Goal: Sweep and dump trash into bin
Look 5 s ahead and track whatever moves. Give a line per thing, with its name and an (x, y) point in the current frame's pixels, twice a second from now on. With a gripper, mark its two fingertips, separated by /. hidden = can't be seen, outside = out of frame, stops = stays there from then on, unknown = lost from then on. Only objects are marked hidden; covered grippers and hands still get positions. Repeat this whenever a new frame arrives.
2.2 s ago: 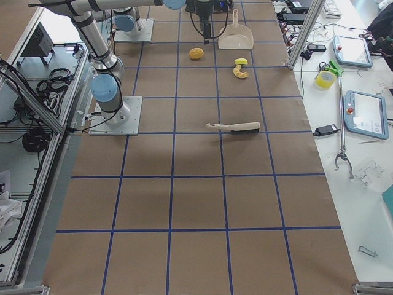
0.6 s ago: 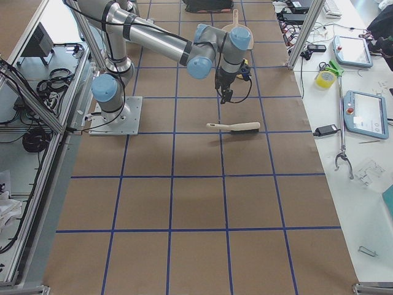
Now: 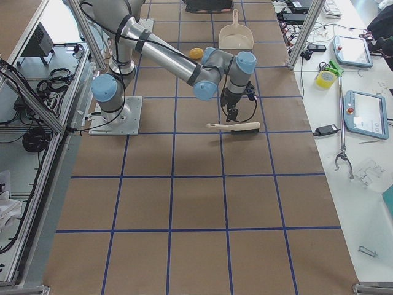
beige hand brush with black bristles: (237, 128) (237, 128) (237, 128) (237, 126) (238, 118) (239, 109) (233, 90) (234, 80) (235, 68) (235, 56) (235, 47)
yellow sponge piece: hidden hidden hidden (241, 61) (241, 61) (241, 61) (241, 61) (241, 61) (238, 53) (233, 43) (230, 36)
curved croissant piece: hidden hidden hidden (240, 73) (240, 73) (240, 73) (240, 73) (240, 72) (239, 63) (238, 51) (237, 43)
robot's left gripper: outside outside (229, 1)/(240, 4) (231, 6)/(244, 8) (231, 9)/(243, 12) (229, 12)/(241, 15) (229, 15)/(241, 18) (229, 17)/(240, 19) (231, 18)/(238, 19) stops
robot's right gripper: (223, 107)/(227, 121) (215, 119)/(219, 133) (213, 122)/(216, 135) (214, 127)/(215, 131) (216, 125)/(216, 129) (216, 108)/(217, 112) (211, 88)/(211, 91) (212, 75)/(212, 77) (214, 66)/(214, 69) (216, 53)/(216, 56) (216, 44)/(216, 47)

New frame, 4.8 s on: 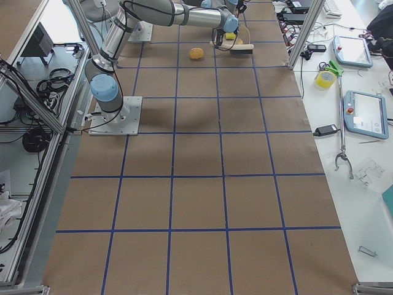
beige hand brush with black bristles: (236, 48) (235, 45) (233, 43) (217, 51) (202, 59) (189, 60) (189, 56) (193, 52) (197, 48) (203, 44) (207, 44)
beige dustpan: (234, 34) (234, 34) (233, 34) (225, 33) (217, 32) (208, 32) stops
yellow sponge piece: (230, 36) (229, 36) (227, 36) (220, 34) (212, 33) (203, 32) (200, 33) stops
curved croissant piece: (237, 43) hidden hidden hidden (217, 39) (211, 40) (208, 40) (208, 40) (208, 40) stops
round orange bread roll: (196, 53) (196, 53) (196, 53) (196, 53) (196, 53) (196, 53) (198, 51) (199, 48) (200, 43) (202, 37) (203, 37)
robot's left gripper: (233, 17)/(237, 18) (233, 19)/(237, 19) (233, 18)/(237, 18) (229, 15)/(234, 16) (219, 13)/(223, 14) (207, 13)/(212, 14) stops
robot's right gripper: (217, 45)/(217, 48) (217, 39)/(216, 42) (214, 38)/(214, 41) (200, 40)/(200, 42) (179, 49)/(179, 52) (168, 52)/(167, 54) (165, 49)/(164, 51) (170, 46)/(169, 49) (179, 39)/(178, 42) (184, 35)/(183, 38) (188, 36)/(187, 39)

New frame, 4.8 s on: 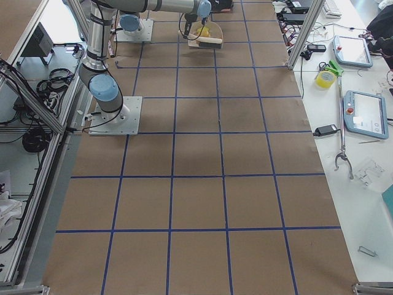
beige hand brush with black bristles: (206, 41) (208, 51) (209, 61) (205, 70) (201, 74) (201, 69) (201, 64) (203, 55) (206, 46) (208, 41) (210, 41)
yellow sponge piece: (200, 32) hidden hidden hidden (206, 33) stops
curved croissant piece: (208, 37) (211, 38) (214, 40) (215, 41) (215, 41) (215, 41) (215, 41) (214, 39) (213, 36) stops
round orange bread roll: (203, 32) (202, 48) (201, 65) (201, 72) (201, 69) (201, 63) (201, 58) (203, 48) (205, 39) (204, 32) (201, 31)
robot's right gripper: (185, 36)/(185, 38) (194, 43)/(193, 46) (192, 52)/(191, 54) (186, 65)/(185, 67) (177, 68)/(176, 71) (175, 65)/(174, 68) (179, 60)/(178, 62) (184, 50)/(183, 52) (186, 40)/(185, 43) (188, 36)/(187, 39) (188, 38)/(188, 40)

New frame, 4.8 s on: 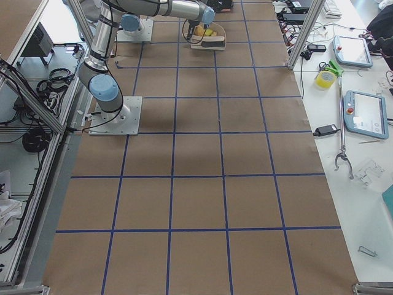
beige hand brush with black bristles: (209, 41) (213, 43) (217, 45) (224, 59) (234, 84) (244, 108) (244, 114) (244, 120) (244, 126) stops
beige dustpan: (208, 35) (209, 35) (211, 34) (212, 28) (215, 15) (217, 3) hidden hidden hidden hidden hidden
yellow sponge piece: (208, 32) (209, 32) (210, 32) (212, 26) (214, 14) (216, 2) hidden hidden hidden hidden hidden
curved croissant piece: (212, 35) (215, 37) (218, 38) (220, 33) (223, 20) (225, 7) hidden hidden hidden hidden hidden
round orange bread roll: (200, 31) (201, 31) (202, 32) (204, 26) (206, 14) (209, 3) hidden hidden hidden hidden hidden
robot's left gripper: (208, 16)/(213, 17) (208, 17)/(213, 17) (208, 19)/(213, 20) (211, 13)/(215, 14) (215, 0)/(220, 0) outside outside outside outside outside outside
robot's right gripper: (189, 37)/(188, 40) (189, 37)/(188, 40) (193, 40)/(192, 42) (204, 49)/(204, 52) (215, 71)/(215, 74) (219, 106)/(220, 110) (221, 120)/(221, 124) (219, 123)/(219, 126) (220, 124)/(220, 128) (225, 118)/(227, 130) (231, 101)/(233, 114)

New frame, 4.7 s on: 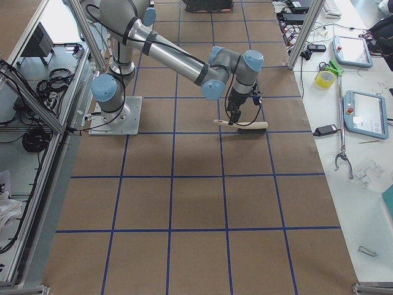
beige dustpan: hidden hidden hidden hidden hidden hidden hidden hidden hidden (220, 9) (225, 19)
robot's right gripper: (228, 112)/(230, 125) (231, 91)/(233, 104) (226, 60)/(226, 72) (223, 45)/(220, 57) (228, 40)/(225, 52) stops

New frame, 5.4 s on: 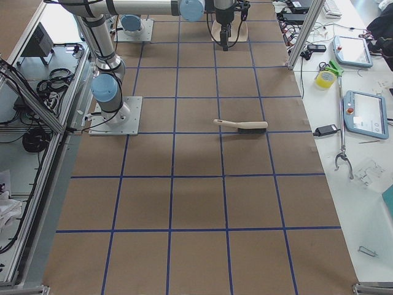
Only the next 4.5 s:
beige dustpan: (230, 28) (233, 31) (235, 34) stops
robot's left gripper: (228, 8)/(232, 8) (231, 13)/(236, 13) (233, 16)/(238, 16) (233, 15)/(237, 15) (233, 16)/(237, 17) (234, 16)/(238, 17) (233, 18)/(237, 18) stops

